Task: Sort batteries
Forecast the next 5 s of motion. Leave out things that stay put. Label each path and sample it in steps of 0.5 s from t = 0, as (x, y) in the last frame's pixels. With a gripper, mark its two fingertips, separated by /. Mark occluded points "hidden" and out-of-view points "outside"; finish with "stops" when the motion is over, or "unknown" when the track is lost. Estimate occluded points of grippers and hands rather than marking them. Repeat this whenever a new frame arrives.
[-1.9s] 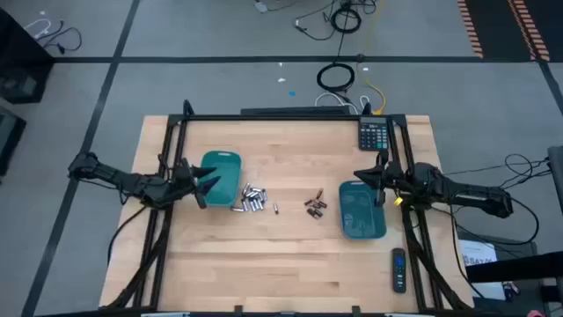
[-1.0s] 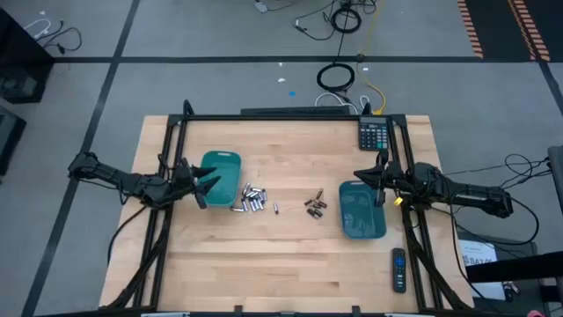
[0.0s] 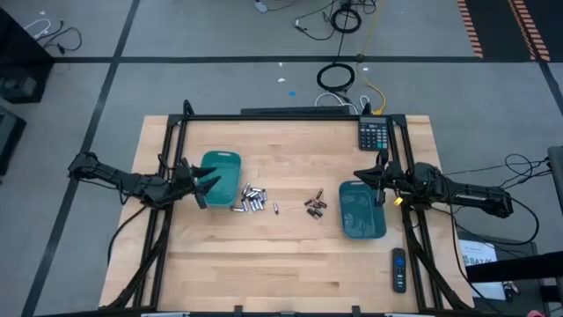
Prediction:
robot's left gripper: (217, 169)/(221, 177) (217, 169)/(221, 177) (217, 169)/(221, 177) (215, 165)/(219, 172) (215, 165)/(219, 172) (217, 167)/(220, 174) (213, 159)/(217, 166) (220, 161)/(224, 169) (241, 189)/(243, 199) (225, 196)/(228, 205) (211, 193)/(214, 202)
robot's right gripper: (354, 172)/(354, 172) (354, 172)/(354, 172) (355, 170)/(355, 170) (355, 171)/(355, 171) (355, 170)/(355, 170) (359, 159)/(359, 159) (364, 149)/(364, 149) (363, 150)/(363, 150) (368, 145)/(368, 145) (358, 157)/(358, 157) (343, 161)/(343, 161)

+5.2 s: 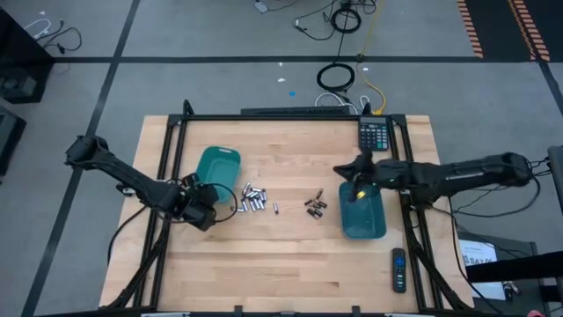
silver battery: (237, 210) hidden hidden hidden hidden hidden hidden hidden hidden hidden (224, 149)
robot's left gripper: (212, 193)/(215, 203) (234, 207)/(235, 217) (238, 209)/(238, 219) (238, 204)/(238, 213) (240, 210)/(239, 212) (221, 185)/(222, 187) (218, 168)/(223, 182) (243, 182)/(247, 193) stops
robot's right gripper: (332, 170)/(332, 169) (317, 174)/(317, 174) (317, 182)/(317, 182) (318, 183)/(318, 183) (318, 184)/(318, 184) stops

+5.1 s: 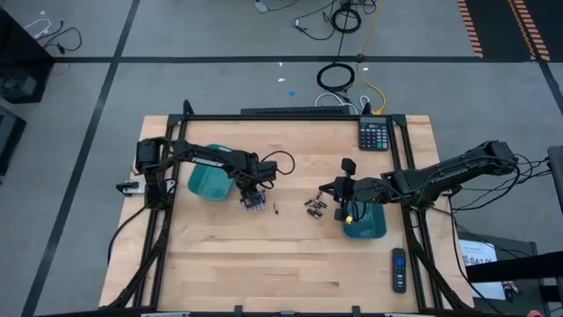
silver battery: (244, 205) (244, 205) (244, 205) hidden hidden hidden hidden hidden hidden hidden (215, 186)
robot's left gripper: (247, 183)/(249, 189) (243, 179)/(243, 181) (222, 169)/(223, 178) (244, 189)/(240, 202) (249, 203)/(245, 213) (248, 204)/(243, 213) (246, 205)/(243, 210) (244, 198)/(244, 200) (218, 174)/(219, 181) (242, 182)/(243, 192) (246, 188)/(247, 198)

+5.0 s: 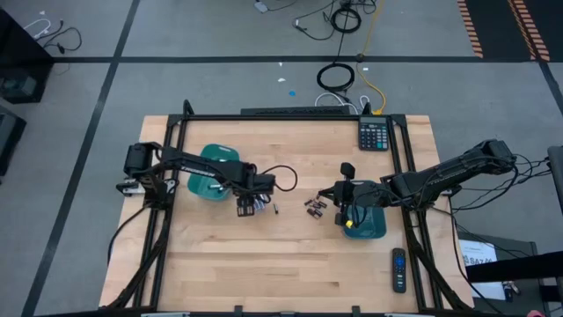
silver battery: (255, 205) (255, 205) (255, 217) (248, 222) (246, 224) hidden hidden hidden hidden hidden hidden
silver battery: (261, 204) (261, 204) (261, 219) (258, 224) (258, 223) hidden hidden hidden (261, 222) stops
robot's left gripper: (246, 188)/(247, 198) (245, 189)/(246, 199) (242, 190)/(242, 190) (218, 182)/(218, 183) (213, 175)/(214, 184) (245, 215)/(243, 223) (253, 218)/(249, 225) (248, 221)/(247, 222) (225, 187)/(225, 188) (218, 169)/(219, 175) (246, 183)/(248, 192)

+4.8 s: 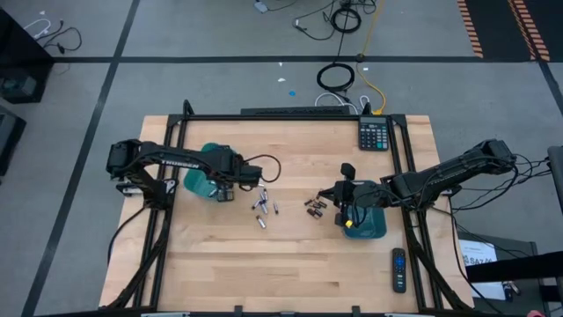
robot's left gripper: (224, 169)/(224, 178) (252, 205)/(251, 214) (263, 216)/(260, 225) (260, 220)/(259, 222) (225, 181)/(225, 183) (217, 165)/(217, 172) (251, 193)/(252, 199) (253, 200)/(254, 206) (250, 201)/(250, 202) (224, 181)/(224, 181) (214, 161)/(215, 169)

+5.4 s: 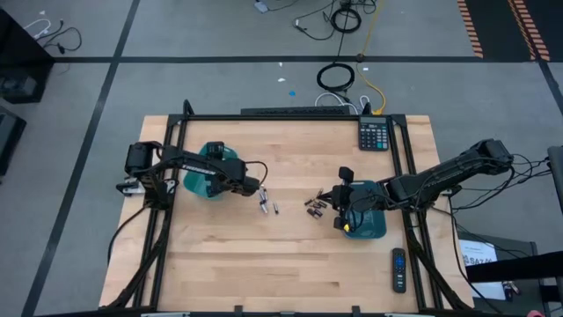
silver battery: (259, 185) hidden hidden hidden hidden hidden hidden hidden hidden hidden (221, 188)
robot's left gripper: (208, 156)/(208, 163) (231, 167)/(231, 174) (257, 182)/(257, 193) (255, 181)/(253, 192) (258, 181)/(257, 190) (257, 187)/(257, 187) (227, 180)/(228, 180) (215, 168)/(216, 174) (260, 186)/(260, 193) (266, 198)/(266, 205) (266, 193)/(267, 200)
robot's right gripper: (318, 198)/(318, 197) (318, 197)/(318, 197) (318, 197)/(318, 197) (318, 197)/(318, 197) (318, 197)/(318, 197) (318, 197)/(318, 197) (318, 197)/(318, 197) (318, 197)/(318, 197) (318, 202)/(318, 200) (307, 220)/(308, 215) (308, 214)/(309, 208)

